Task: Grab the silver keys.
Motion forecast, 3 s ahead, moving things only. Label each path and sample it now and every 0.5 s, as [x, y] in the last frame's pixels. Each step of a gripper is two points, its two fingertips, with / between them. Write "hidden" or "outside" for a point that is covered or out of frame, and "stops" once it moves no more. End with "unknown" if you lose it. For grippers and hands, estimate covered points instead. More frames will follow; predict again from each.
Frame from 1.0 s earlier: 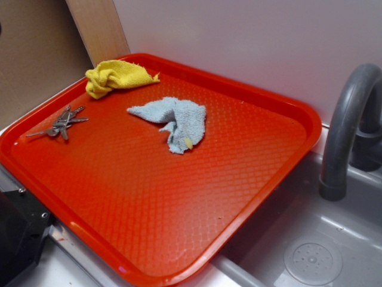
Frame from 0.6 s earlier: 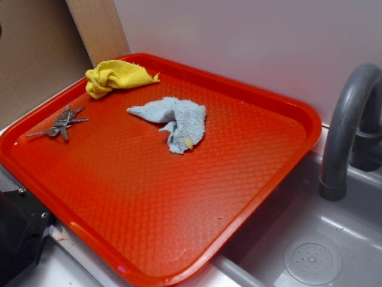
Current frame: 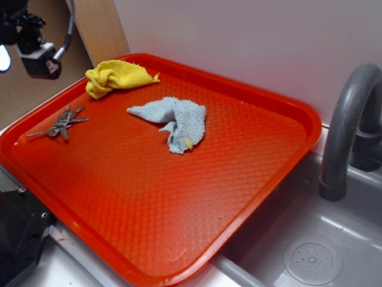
silver keys on a ring: [61, 124] [61, 124] [61, 123] [61, 123] [59, 100] [56, 72] [53, 44]
robot's right gripper: [1, 68]/[42, 74] [26, 102]/[67, 92] [55, 115]/[94, 112] [68, 118]/[89, 119] [74, 110]/[84, 112] [57, 61]/[64, 64] [38, 5]/[43, 8]

